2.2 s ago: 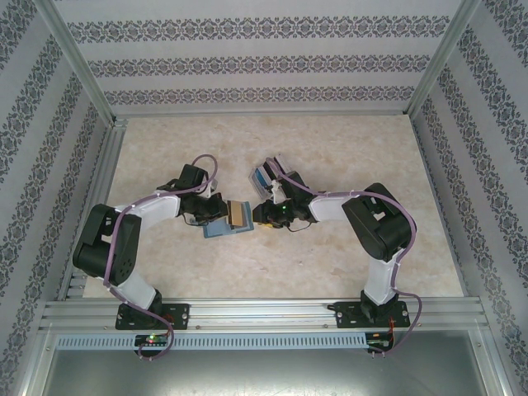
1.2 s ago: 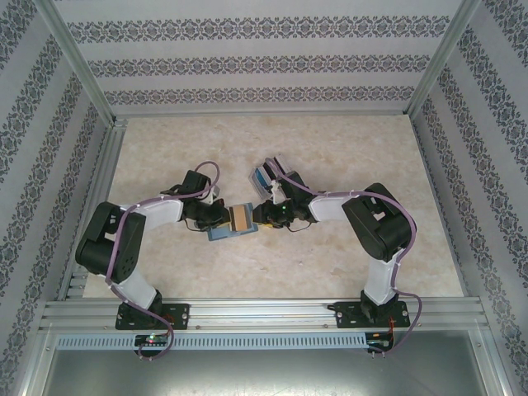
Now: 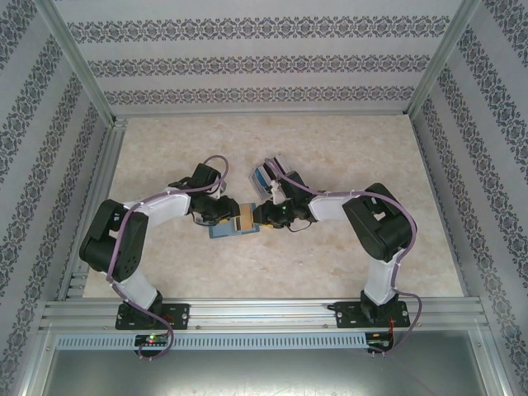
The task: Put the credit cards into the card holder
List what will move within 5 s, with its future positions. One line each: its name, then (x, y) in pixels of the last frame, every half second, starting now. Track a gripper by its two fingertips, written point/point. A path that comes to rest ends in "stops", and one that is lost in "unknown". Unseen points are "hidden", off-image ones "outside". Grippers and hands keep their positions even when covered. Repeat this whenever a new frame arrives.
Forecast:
robot's left gripper: (230, 219)/(238, 215) (229, 214)/(235, 212) (231, 220)/(236, 218) (236, 223)/(240, 221) (240, 223)/(244, 222) (241, 222)/(246, 220) (241, 218)/(248, 215) (246, 204)/(253, 201) (253, 193)/(262, 190) (257, 191)/(266, 188) (261, 190)/(269, 186)
robot's right gripper: (252, 221)/(259, 224) (255, 220)/(262, 221) (254, 220)/(261, 221) (254, 222)/(261, 223) (254, 223)/(261, 224) (254, 223)/(261, 225) (269, 207)/(277, 208) (294, 154)/(303, 156) (286, 159)/(295, 161) (281, 165)/(289, 167) (277, 164)/(286, 165)

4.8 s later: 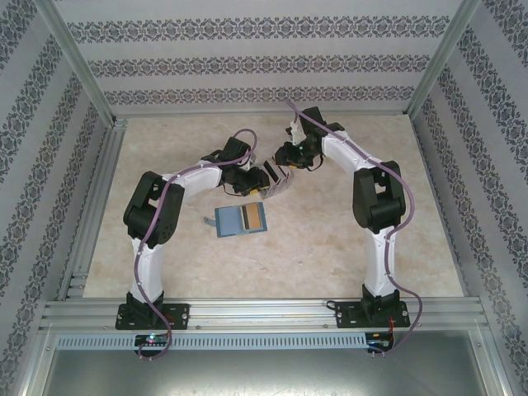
robot's right gripper: (277, 164)/(285, 166) (277, 164)/(286, 165) (278, 163)/(286, 164) (281, 161)/(287, 162) (288, 160)/(289, 161) (285, 160)/(288, 161) (286, 159)/(288, 160) (286, 160)/(291, 161) (289, 160)/(293, 161) (292, 159)/(296, 160) (293, 163)/(297, 164)

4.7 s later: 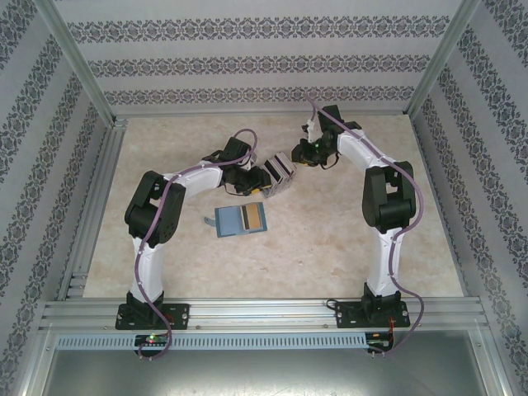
robot's right gripper: (293, 161)/(297, 162) (293, 163)/(297, 164) (291, 163)/(297, 165) (282, 165)/(292, 166) (282, 166)/(294, 165) (283, 164)/(294, 163) (286, 164)/(298, 162) (283, 165)/(295, 163) stops

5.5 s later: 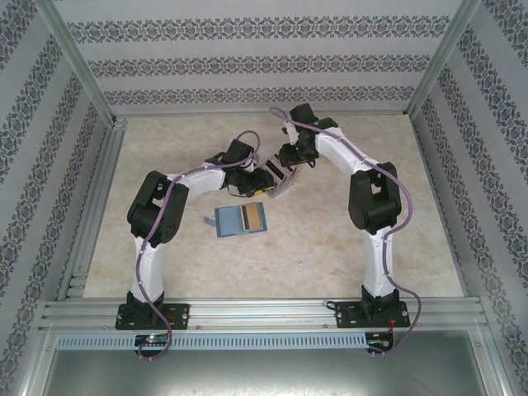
white card with black stripe: (286, 164) (286, 164) (286, 164) (288, 163) (290, 161) (291, 159) (292, 153) (283, 163) (266, 189) (253, 204) (246, 214)
robot's left gripper: (265, 191)/(273, 187) (265, 191)/(273, 187) (265, 191)/(273, 187) (265, 191)/(273, 187) (265, 191)/(273, 187) (265, 191)/(273, 187) (265, 191)/(273, 187) (250, 188)/(259, 184) (220, 207)/(229, 203) (211, 225)/(220, 221) (211, 226)/(219, 222)
robot's right gripper: (286, 162)/(298, 160) (284, 164)/(296, 161) (284, 163)/(296, 161) (288, 160)/(300, 158) (292, 159)/(299, 157) (293, 157)/(295, 157) (296, 149)/(296, 149) (291, 158)/(291, 158) (263, 195)/(263, 195) (250, 209)/(250, 209) (251, 212)/(251, 212)

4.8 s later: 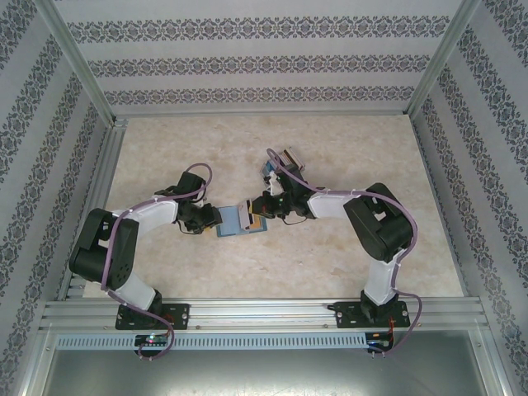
white card with black stripe: (246, 214) (245, 215) (241, 219) (242, 217) (242, 216) (240, 215) (234, 215) stops
robot's right gripper: (251, 211)/(251, 211) (251, 213)/(251, 213) (246, 217)/(247, 217) (248, 214)/(248, 215) (247, 214)/(248, 214) (246, 212)/(247, 213) (238, 213)/(239, 213) (234, 213)/(235, 213) (235, 215)/(235, 215) (231, 214)/(234, 214) (237, 211)/(246, 211)

